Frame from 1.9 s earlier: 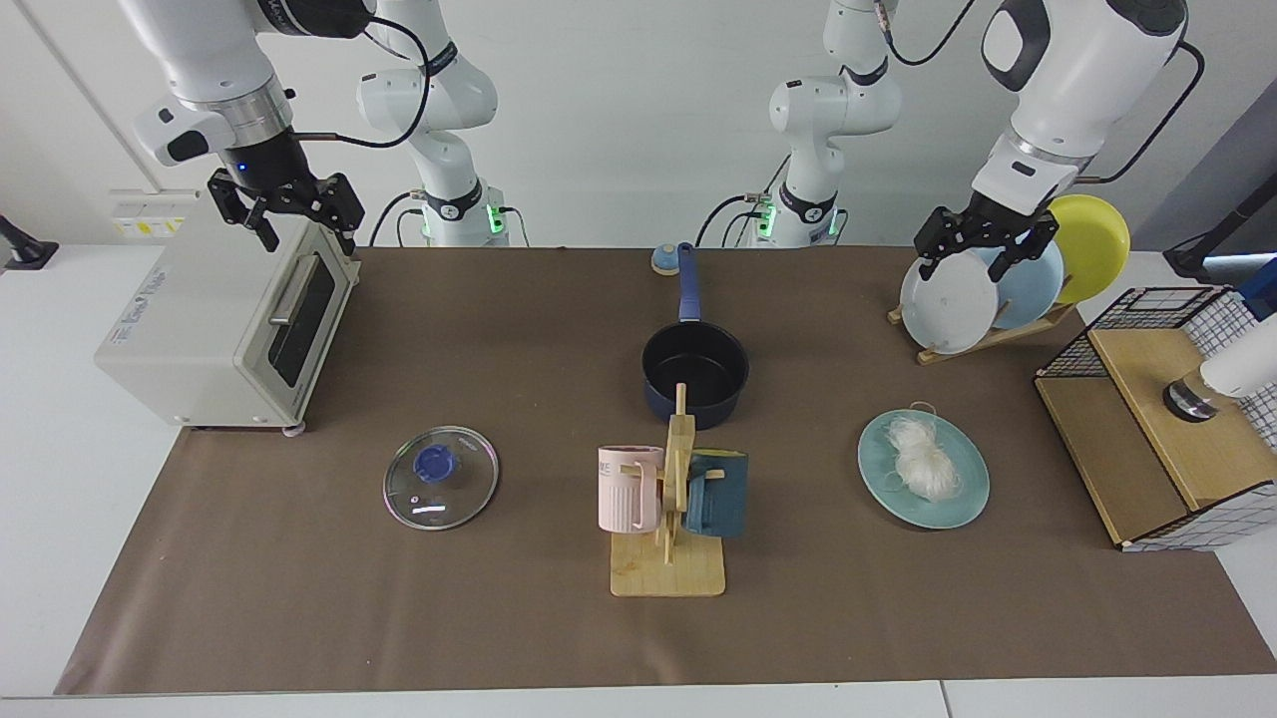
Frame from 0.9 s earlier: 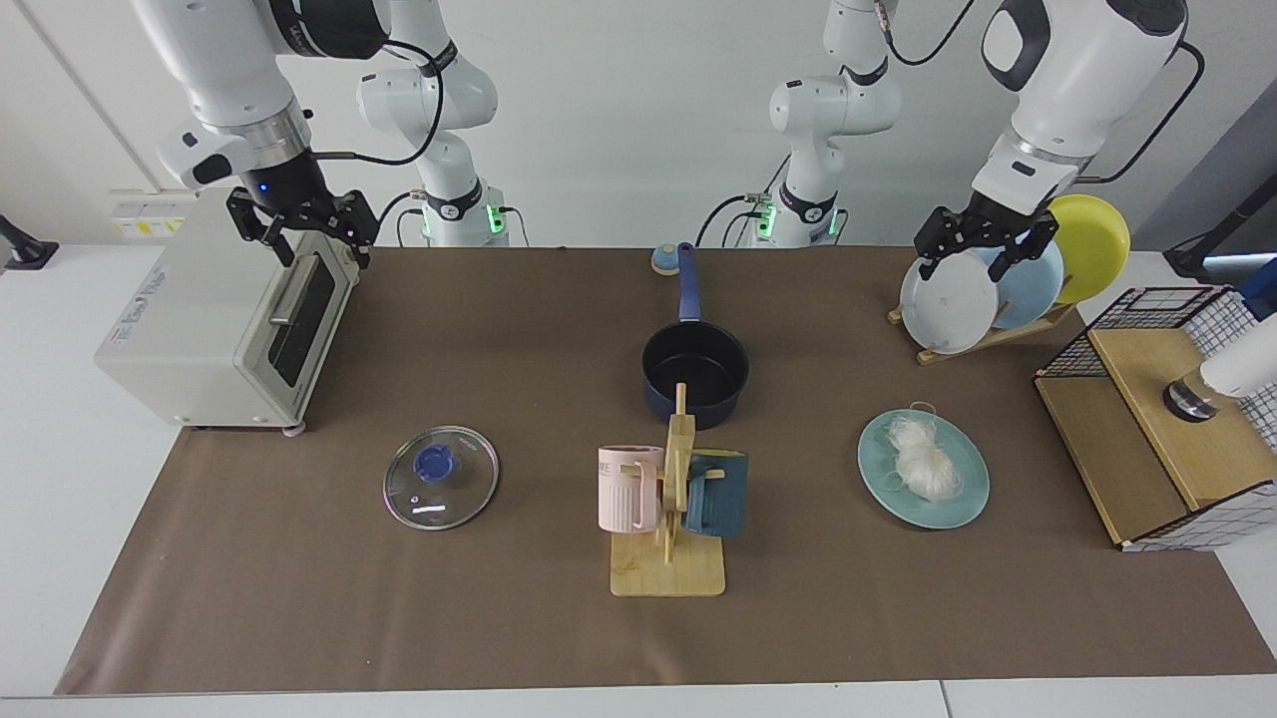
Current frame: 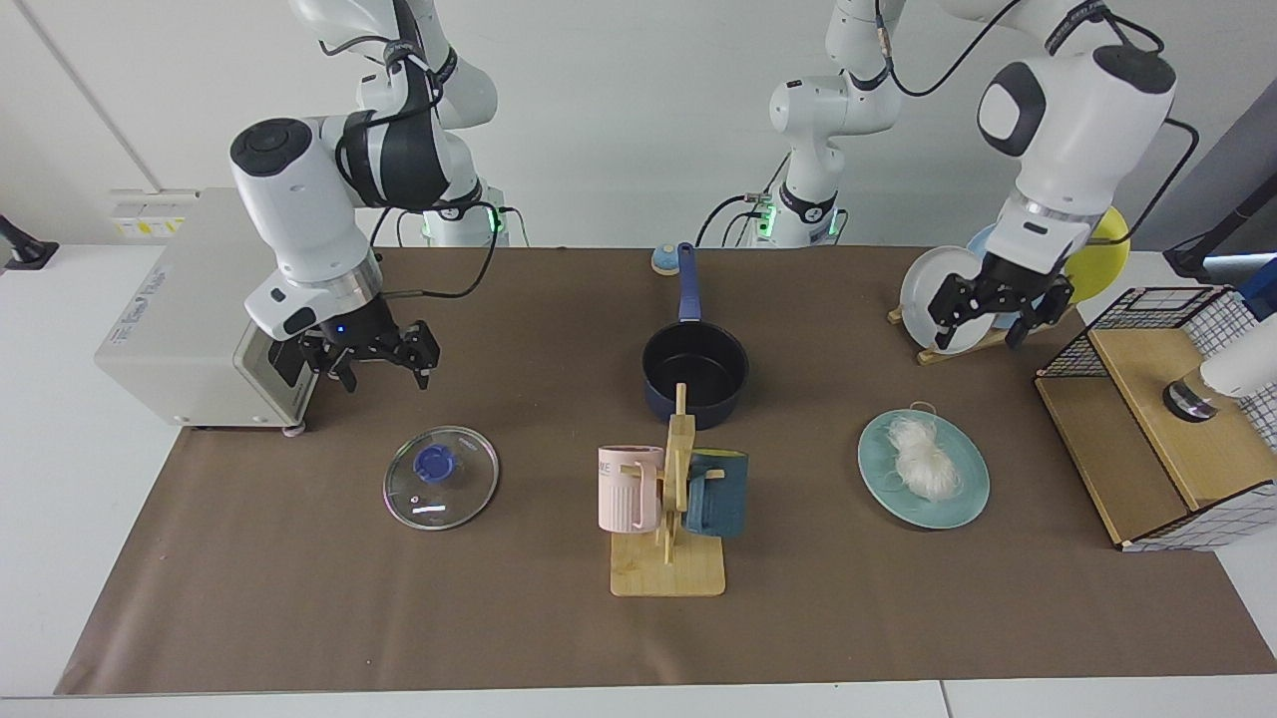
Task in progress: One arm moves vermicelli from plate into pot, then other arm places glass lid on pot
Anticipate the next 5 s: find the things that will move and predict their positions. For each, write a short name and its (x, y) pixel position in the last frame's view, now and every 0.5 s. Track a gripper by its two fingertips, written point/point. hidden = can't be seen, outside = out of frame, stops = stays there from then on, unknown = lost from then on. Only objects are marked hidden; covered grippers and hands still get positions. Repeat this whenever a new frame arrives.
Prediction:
glass lid with blue knob: (441, 477) (441, 477) (441, 477) (441, 477) (441, 477) (442, 477) (439, 479) (432, 448) (430, 397) (442, 336) (498, 304)
white vermicelli bundle: (922, 459) (922, 459) (922, 459) (924, 461) (928, 420) (835, 350) (746, 338) (708, 361) (692, 379) stops
left gripper: (351, 389)/(425, 387) (380, 446)/(451, 442) (397, 471)/(463, 465) (405, 471)/(471, 465) (406, 471)/(471, 465) (411, 469)/(462, 465) (409, 469)/(454, 465) (402, 436)/(448, 432) (400, 385)/(446, 381) (413, 324)/(458, 322) (472, 288)/(516, 286)
right gripper: (942, 347)/(1010, 347) (923, 438)/(986, 434) (900, 473)/(958, 465) (894, 472)/(952, 460) (901, 421)/(947, 412) (811, 346)/(854, 338) (725, 330)/(769, 325) (688, 356)/(731, 353) (672, 376)/(715, 374) (682, 379)/(734, 381) (777, 350)/(843, 346)

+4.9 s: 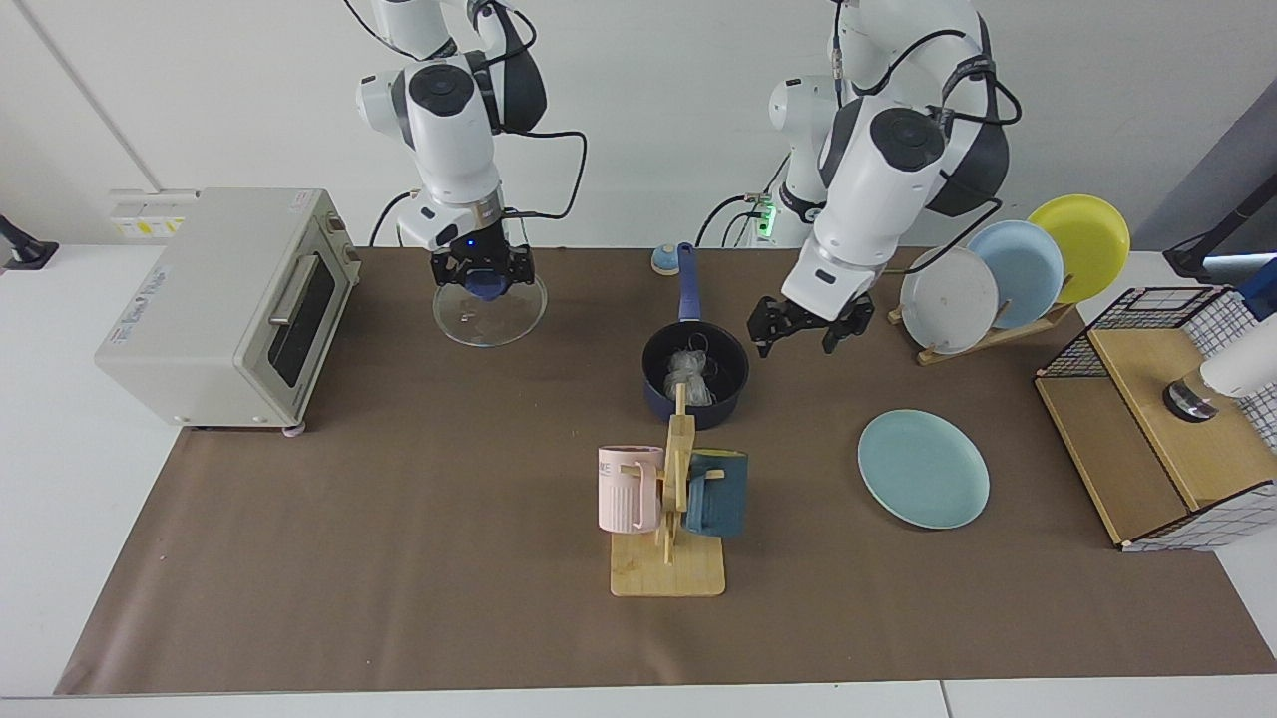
glass lid with blue knob: (489, 305) (578, 296) (653, 321) (677, 346) (698, 365) stops
left gripper: (463, 289)/(507, 287) (556, 280)/(600, 278) (631, 305)/(675, 303) (657, 333)/(700, 331) (678, 354)/(722, 352) stops
right gripper: (762, 355)/(828, 351) (902, 303)/(972, 305) (914, 303)/(984, 303) stops

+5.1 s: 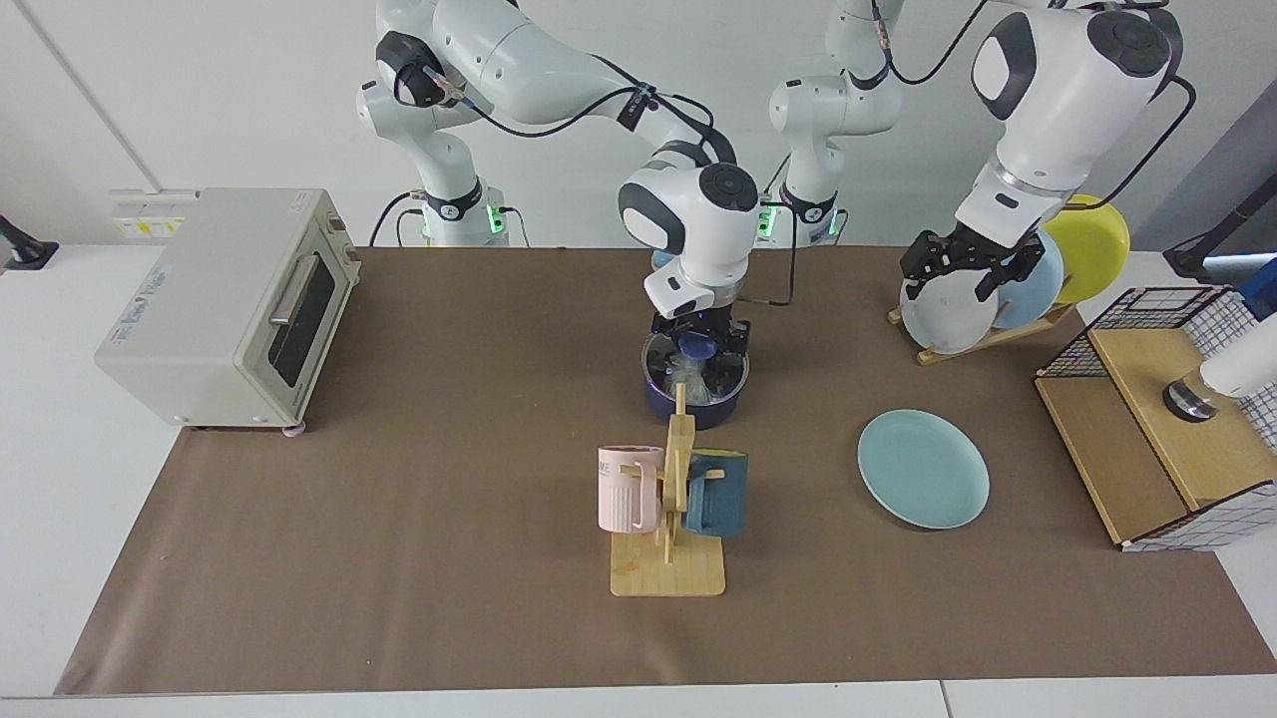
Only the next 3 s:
left gripper: (674, 349)/(722, 351) (665, 340)/(727, 344) (618, 310)/(687, 316) (475, 322)/(553, 325) (315, 318)/(398, 322) (251, 260)/(332, 264) (249, 239)/(327, 243)

